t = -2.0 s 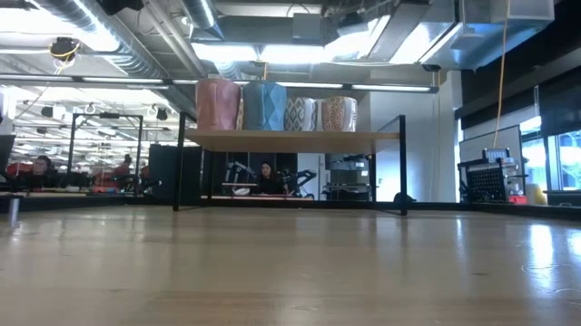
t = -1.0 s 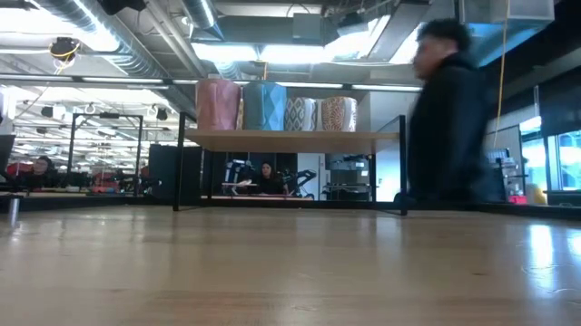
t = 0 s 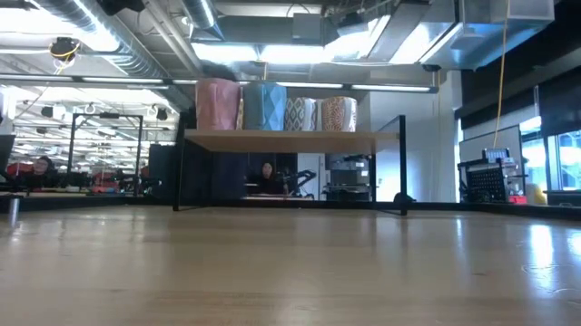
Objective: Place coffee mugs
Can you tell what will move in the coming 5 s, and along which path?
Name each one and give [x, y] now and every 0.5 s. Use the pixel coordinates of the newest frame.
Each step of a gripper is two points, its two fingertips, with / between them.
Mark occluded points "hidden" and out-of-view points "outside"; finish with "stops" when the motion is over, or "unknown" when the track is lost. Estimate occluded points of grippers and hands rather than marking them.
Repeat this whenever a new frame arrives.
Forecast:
green faceted mug: hidden [429, 177] [420, 179] [413, 180] [413, 180] [413, 180] [413, 180] [408, 180] [384, 180] [360, 180] [347, 180]
robot's left gripper: [141, 8]/outside [140, 9]/outside [141, 10]/outside [141, 10]/outside [138, 12]/outside [134, 17]/[127, 5] stops
robot's right gripper: outside [445, 139]/[445, 140] [396, 157]/[398, 158] [398, 101]/[406, 116] [441, 66]/[444, 89] [472, 101]/[475, 121] [476, 152]/[472, 162] [457, 158]/[451, 168] [418, 172]/[414, 186] [361, 150]/[364, 162] [323, 161]/[334, 170]

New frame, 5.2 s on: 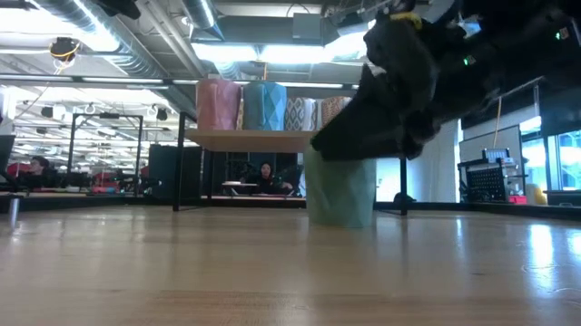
green faceted mug: [340, 180] [336, 180] [336, 180] [336, 180] [331, 180] [329, 180] [327, 179] [321, 179] [316, 180] [315, 180] [310, 178]
robot's left gripper: [137, 16]/[129, 5] [173, 32]/[168, 25] [240, 142]/[238, 139] [295, 167]/[295, 162] [315, 130]/[313, 120] [296, 148]/[294, 140] [268, 150]/[264, 143] [265, 152]/[262, 148] [275, 164]/[272, 160] [294, 135]/[292, 127] [293, 136]/[290, 128]
robot's right gripper: [311, 150]/[323, 161] [298, 154]/[313, 164] [301, 160]/[316, 168] [292, 173]/[308, 177] [290, 170]/[305, 175] [294, 174]/[301, 176] [297, 173]/[298, 173] [290, 182]/[296, 184] [284, 172]/[295, 177] [279, 168]/[290, 174] [285, 171]/[286, 171]

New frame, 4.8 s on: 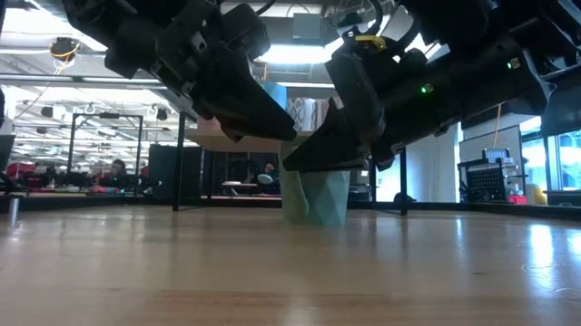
green faceted mug: [314, 180] [304, 174] [301, 97] [304, 91] [305, 90] [306, 97] [308, 104] stops
robot's left gripper: [294, 135]/[292, 127] [259, 97]/[254, 84] [178, 23]/[172, 7] [170, 11]/outside [176, 22]/[172, 8] [179, 29]/[177, 16] stops
robot's right gripper: [285, 171]/[286, 171] [276, 156]/[277, 156] [279, 61]/[279, 61] [292, 44]/[292, 44] [301, 72]/[301, 72] [307, 83]/[307, 83] [303, 84]/[303, 84] [302, 91]/[302, 92] [303, 95]/[304, 99] [313, 96]/[314, 101] [334, 33]/[330, 47]

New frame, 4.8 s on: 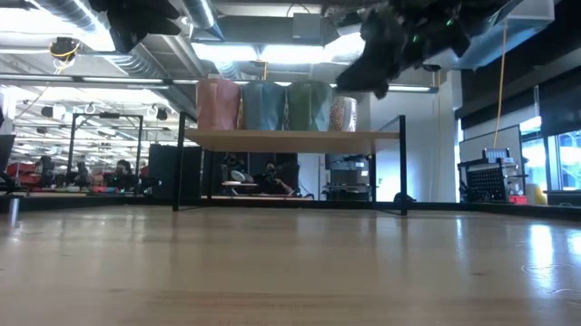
yellow faceted mug: hidden hidden hidden hidden hidden [154, 170] [170, 173] [185, 177] [185, 177] [182, 176] [181, 170]
robot's left gripper: [179, 30]/[178, 17] [133, 18]/outside outside outside outside [130, 164]/[130, 164] [173, 169]/[174, 168] [178, 158]/[180, 153] [150, 111]/[150, 103] [152, 86]/[152, 78] [152, 86]/[152, 78]
robot's right gripper: [334, 82]/[334, 89] outside/[320, 22] outside/[339, 25] [339, 0]/[339, 33] [337, 4]/[338, 36] [299, 62]/[312, 94] [214, 73]/[229, 103] [175, 113]/[197, 136] [170, 140]/[195, 159] [123, 161]/[152, 178] [131, 159]/[133, 160]

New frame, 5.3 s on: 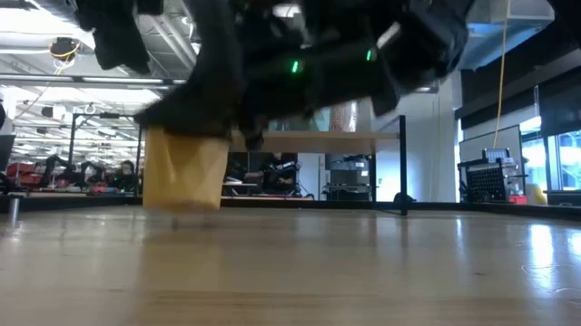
yellow faceted mug: [185, 160] [246, 68] [303, 49] [345, 40] [358, 66] [365, 89] [362, 100] [360, 103] [364, 106] stops
robot's left gripper: [148, 74]/[147, 65] [137, 42]/[135, 30] [136, 39]/[132, 26] [140, 38]/[137, 26] [145, 39]/[142, 28] [149, 38]/[147, 27] [152, 40]/[150, 29] [152, 39]/[151, 29] [156, 34]/[155, 23] stops
robot's right gripper: [137, 123]/[139, 124] [213, 16]/[213, 17] outside [336, 4]/[336, 4] [344, 32]/[344, 32] [355, 65]/[355, 65] [355, 81]/[355, 81] [351, 90]/[351, 90] [354, 100]/[354, 102] [356, 99]/[357, 106] [368, 92]/[369, 101]

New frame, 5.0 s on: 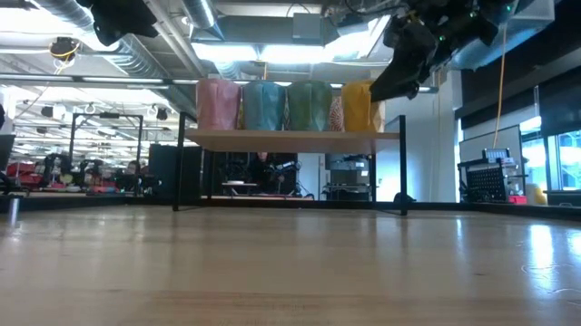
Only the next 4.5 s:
robot's left gripper: [156, 34]/[155, 23] [163, 16]/[161, 8] outside [154, 13]/[153, 13] [144, 19]/[144, 19] [137, 65]/[137, 65] [139, 72]/[139, 72] stops
robot's right gripper: [368, 92]/[369, 101] [409, 27]/[409, 44] outside outside [487, 21]/[478, 31] [471, 69]/[465, 77] stops

